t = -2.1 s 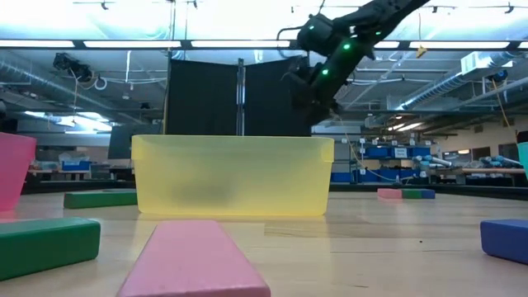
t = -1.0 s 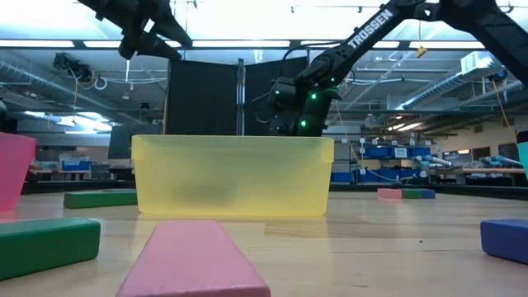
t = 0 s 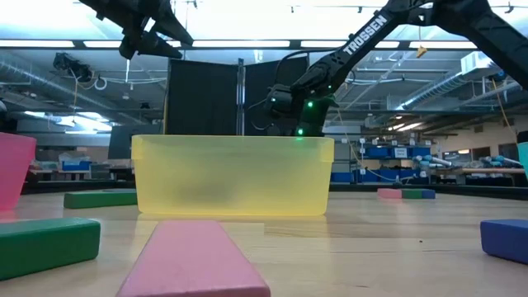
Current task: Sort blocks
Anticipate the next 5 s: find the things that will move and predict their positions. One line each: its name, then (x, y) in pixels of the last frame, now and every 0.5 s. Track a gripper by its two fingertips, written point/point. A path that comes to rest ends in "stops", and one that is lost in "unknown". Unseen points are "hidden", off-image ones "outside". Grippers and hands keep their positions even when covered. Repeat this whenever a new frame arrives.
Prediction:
green block: hidden (285, 94) (363, 120) (460, 153) (515, 173) (509, 174) (503, 175) (501, 176) (500, 176) (480, 139) hidden
robot's left gripper: (182, 57)/(194, 43) (179, 78)/(193, 67) (182, 104)/(198, 98) stops
robot's right gripper: (288, 195)/(294, 194) (281, 118)/(287, 120) (379, 89)/(383, 95) outside outside (522, 124)/(520, 140) (494, 125)/(501, 147) (492, 161)/(503, 172) (490, 172)/(496, 176) (461, 138)/(466, 144) outside

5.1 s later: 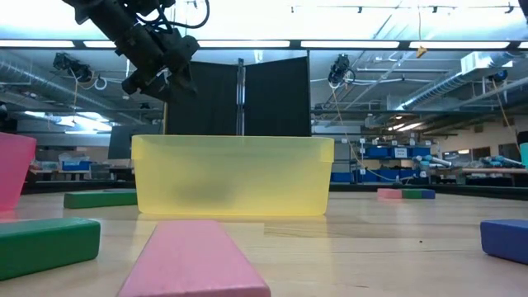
robot's left gripper: (182, 106)/(198, 99) (174, 118)/(191, 111) (149, 166)/(170, 165) (149, 185)/(175, 185) (154, 192)/(173, 193) (165, 184)/(172, 184) (201, 109)/(203, 103) (210, 143)/(214, 135) (236, 105)/(247, 65) (245, 93)/(254, 53) (223, 69)/(229, 31)
robot's right gripper: outside outside (435, 16)/(431, 58) (373, 10)/(372, 46) (341, 29)/(343, 59) (317, 14)/(321, 39) (318, 5)/(322, 24) (335, 79)/(346, 90) (373, 143)/(390, 145) (376, 180)/(398, 179) (376, 202)/(396, 201)

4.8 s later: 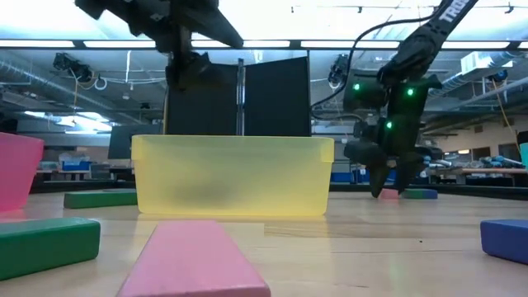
pink block: (387, 194) (380, 194) (298, 109) (180, 48) (95, 21) hidden hidden hidden hidden hidden hidden
robot's left gripper: (235, 86)/(242, 46) (199, 52)/(205, 18) (175, 41)/(184, 12) (168, 33)/(180, 7) (166, 34)/(179, 9) (165, 34)/(178, 11) (165, 35)/(178, 12) (151, 58)/(168, 37) (138, 114)/(160, 102) (128, 167)/(148, 167) (129, 197)/(148, 201)
robot's right gripper: (375, 197)/(397, 195) (379, 198)/(388, 198) (292, 122)/(298, 129) (187, 31)/(193, 46) outside/(34, 16) outside outside outside/(58, 36) (248, 29)/(261, 49) (317, 22)/(327, 41) (321, 22)/(330, 40)

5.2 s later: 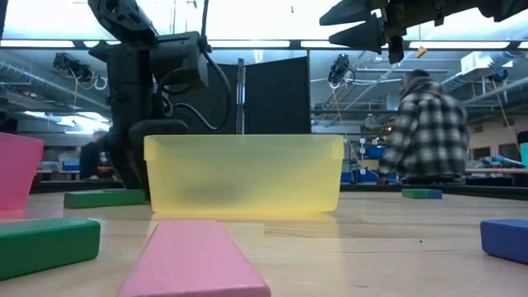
blue block: (128, 195) (123, 185) (217, 131) hidden hidden hidden hidden hidden hidden hidden hidden
robot's left gripper: (134, 201)/(150, 205) (135, 189)/(139, 190) (231, 113)/(237, 108) (252, 123)/(270, 111) (228, 81)/(245, 66) outside outside outside outside outside (189, 32)/(198, 27)
robot's right gripper: (321, 22)/(330, 40) (322, 22)/(330, 39) (323, 18)/(330, 34) (324, 13)/(331, 31) (326, 9)/(333, 27) (327, 6)/(333, 23) (327, 9)/(334, 24) (327, 11)/(334, 25) (328, 11)/(334, 25) (328, 10)/(334, 24) (343, 98)/(352, 108)

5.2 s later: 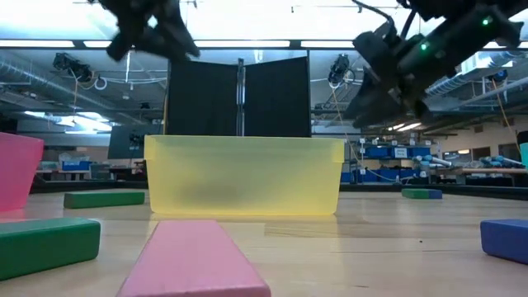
green block: (415, 194) (415, 194) (415, 193) (408, 192) (399, 180) (401, 151) (442, 118) hidden hidden hidden hidden
robot's left gripper: (191, 63)/(199, 56) (205, 97)/(211, 88) (200, 71)/(205, 62) (191, 65)/(196, 56) (191, 65)/(196, 56) (191, 66)/(196, 57) (196, 90)/(201, 82) (179, 107)/(184, 99) (140, 131)/(145, 116) (112, 165)/(118, 152) (106, 191)/(109, 190)
robot's right gripper: (345, 118)/(354, 126) (406, 164)/(422, 165) (397, 177)/(421, 177) (395, 201)/(418, 200) (395, 197)/(411, 196) (398, 195)/(404, 194) (447, 121)/(447, 125) outside outside outside outside

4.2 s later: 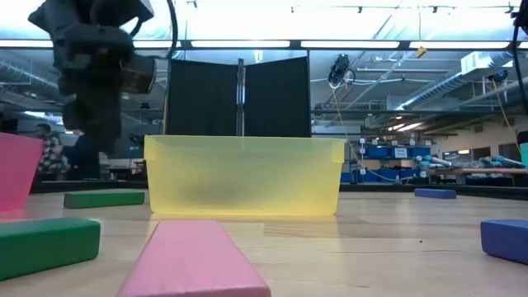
green block: (104, 200) (104, 200) (122, 174) (166, 109) (210, 44) (409, 47) hidden hidden hidden hidden hidden
robot's left gripper: (110, 155)/(115, 139) (111, 177)/(115, 169) (98, 205)/(99, 209) (92, 211)/(92, 214) (205, 58)/(209, 52) (409, 32)/(420, 17) outside outside outside outside outside
robot's right gripper: outside outside outside outside (489, 5)/(475, 44) outside outside outside outside outside/(409, 8) (347, 84)/(358, 94)

